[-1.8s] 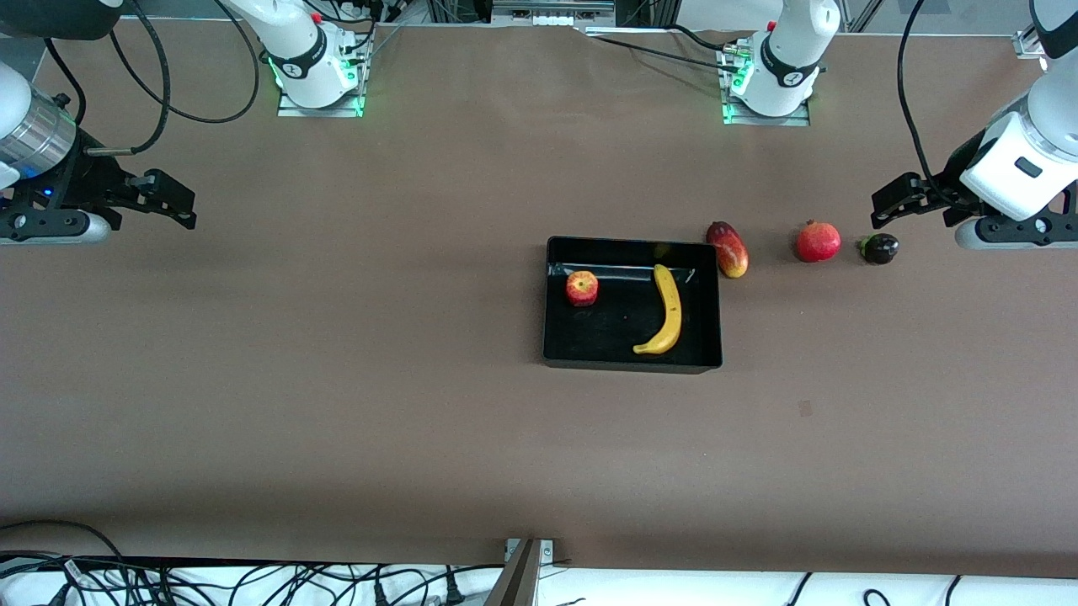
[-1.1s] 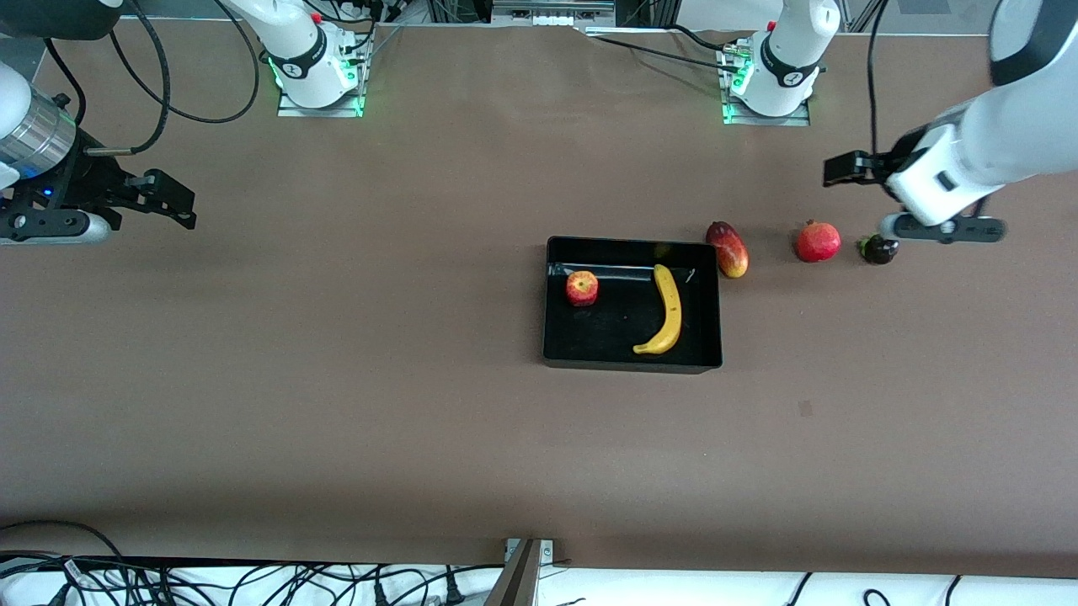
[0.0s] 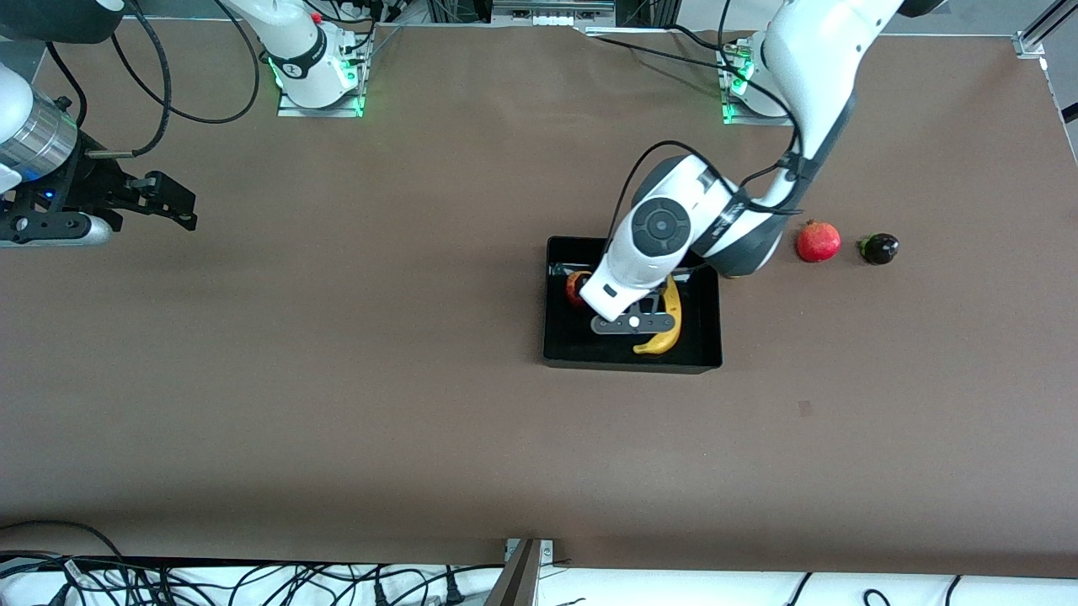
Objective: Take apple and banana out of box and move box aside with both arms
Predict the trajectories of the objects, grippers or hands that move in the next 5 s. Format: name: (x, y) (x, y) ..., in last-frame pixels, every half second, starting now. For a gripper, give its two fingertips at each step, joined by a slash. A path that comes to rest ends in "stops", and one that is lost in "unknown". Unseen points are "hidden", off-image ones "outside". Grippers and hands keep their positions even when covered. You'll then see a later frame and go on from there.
small red-yellow apple: (581, 288) hidden hidden hidden (645, 278) (742, 292) hidden hidden (782, 308) stops
robot's left gripper: (592, 296)/(639, 294) (567, 303)/(610, 302) (559, 295)/(601, 294) (574, 296)/(603, 294) (617, 299)/(650, 296) (718, 298)/(749, 311) (781, 302)/(807, 320) (762, 304)/(790, 325) (758, 292)/(798, 323) (659, 281)/(709, 295) (637, 299)/(680, 311)

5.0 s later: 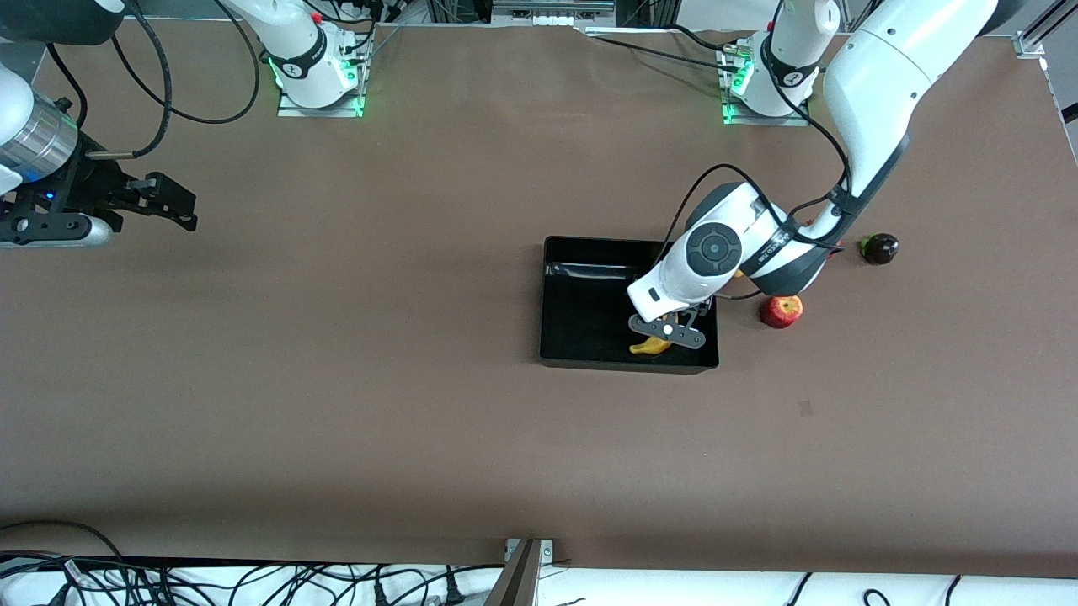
yellow banana: (662, 311) (662, 311) (657, 312) (653, 313) (652, 313) (654, 313) (656, 313) (656, 313) (663, 309) (719, 312) (784, 328)
robot's left gripper: (637, 298)/(681, 310) (631, 295)/(674, 306) (628, 300)/(670, 310) (634, 295)/(678, 304) (634, 291)/(678, 295) (646, 300)/(690, 300) (651, 302)/(676, 302) (656, 305)/(673, 304) (656, 295)/(674, 293) (709, 293)/(729, 292) (840, 332)/(860, 336)

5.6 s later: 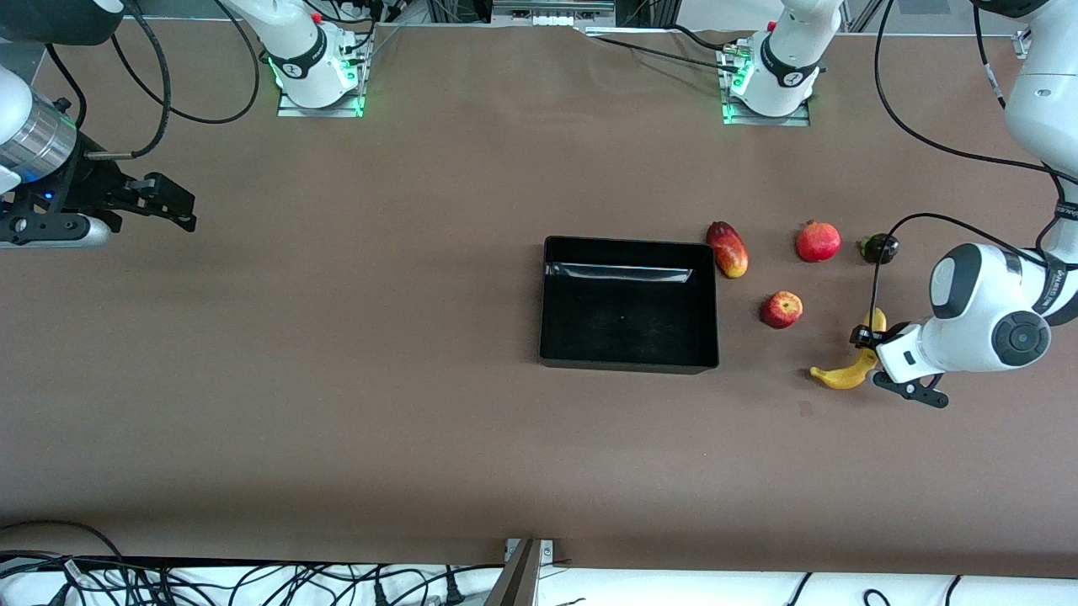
black rectangular box: (630, 305) (630, 305) (630, 305) (630, 305) (630, 305) (630, 305) (630, 305) (630, 305) (630, 305) (630, 305) (580, 305)
robot's left gripper: (859, 343)/(875, 349) (855, 345)/(898, 360) (887, 315)/(946, 338) (894, 257)/(962, 277) (895, 248)/(966, 253) (914, 239)/(982, 239) (910, 234)/(979, 234) stops
robot's right gripper: (127, 231)/(194, 230) (127, 231)/(194, 230) (127, 231)/(194, 230) (127, 231)/(194, 230) (127, 231)/(194, 230) (126, 233)/(193, 231) (210, 250)/(271, 242) (387, 277)/(439, 277) (507, 269)/(552, 275) (529, 272)/(564, 276) (540, 282)/(546, 283)

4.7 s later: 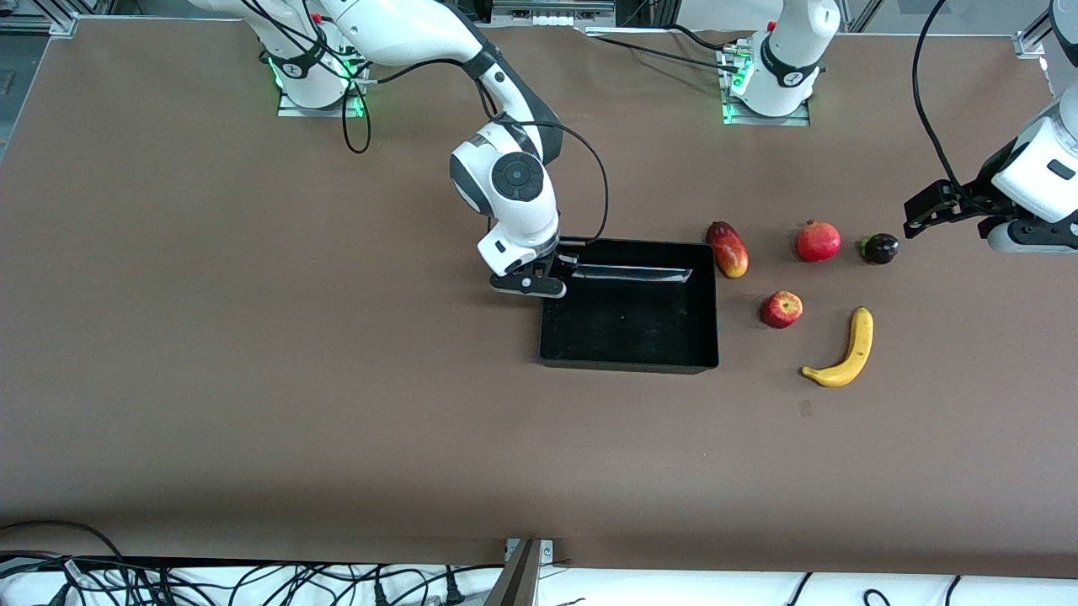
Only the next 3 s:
black rectangular box: (630, 305) (536, 305) (443, 305) (349, 299) (336, 295) stops
robot's right gripper: (535, 275)/(558, 278) (515, 292)/(517, 292) (371, 294)/(373, 294) (258, 291)/(261, 290) (259, 286)/(261, 286) (227, 292)/(253, 288) (136, 265)/(193, 254)

